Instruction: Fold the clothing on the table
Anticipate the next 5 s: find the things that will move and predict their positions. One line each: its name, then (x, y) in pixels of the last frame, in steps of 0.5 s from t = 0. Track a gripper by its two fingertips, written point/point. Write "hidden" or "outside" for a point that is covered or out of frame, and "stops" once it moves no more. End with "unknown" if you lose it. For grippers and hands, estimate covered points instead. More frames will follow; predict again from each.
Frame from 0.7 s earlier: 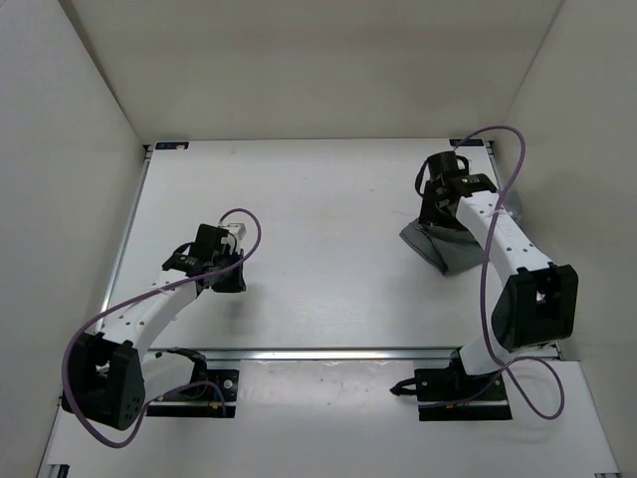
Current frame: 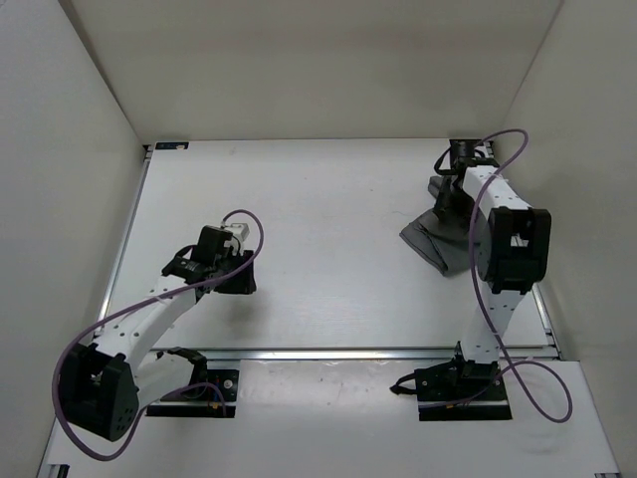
gray pleated skirt: (460, 227) (423, 234) (385, 242) (348, 249) (348, 249) (354, 228) (351, 222) (339, 203) (332, 193) (334, 233) (335, 245)
left gripper: (256, 291)/(250, 293) (266, 286)/(259, 288) (276, 281)/(269, 283) (286, 276)/(279, 279) (306, 290)/(297, 295) (306, 247)/(301, 251) (287, 190)/(283, 196) (274, 142)/(271, 149) (274, 195)/(270, 200) (274, 279)/(270, 283) (271, 276)/(265, 282)
right gripper: (436, 213)/(444, 220) (427, 239)/(440, 246) (417, 265)/(435, 273) (408, 291)/(431, 299) (411, 300)/(434, 308) (414, 262)/(419, 267) (410, 208)/(415, 215) (397, 155)/(402, 163) (392, 204)/(397, 209) (394, 285)/(399, 289) (395, 281)/(404, 287)

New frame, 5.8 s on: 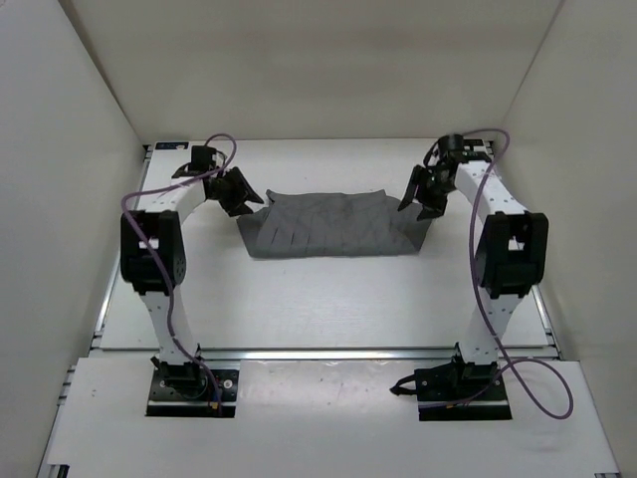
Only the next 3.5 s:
gray pleated skirt: (334, 225) (336, 225) (361, 233) (352, 237) (338, 239) (333, 240) stops
left gripper: (265, 202)/(253, 213) (266, 237)/(254, 246) (291, 261)/(284, 266) (307, 267)/(302, 270) (306, 267)/(301, 271) (285, 260)/(277, 268) (265, 254)/(251, 267) (273, 256)/(249, 276)
right gripper: (398, 210)/(417, 220) (400, 236)/(414, 244) (431, 246)/(439, 251) (364, 235)/(370, 237) (312, 256)/(318, 259) (303, 266)/(314, 269) (309, 262)/(329, 264) (327, 256)/(350, 255)

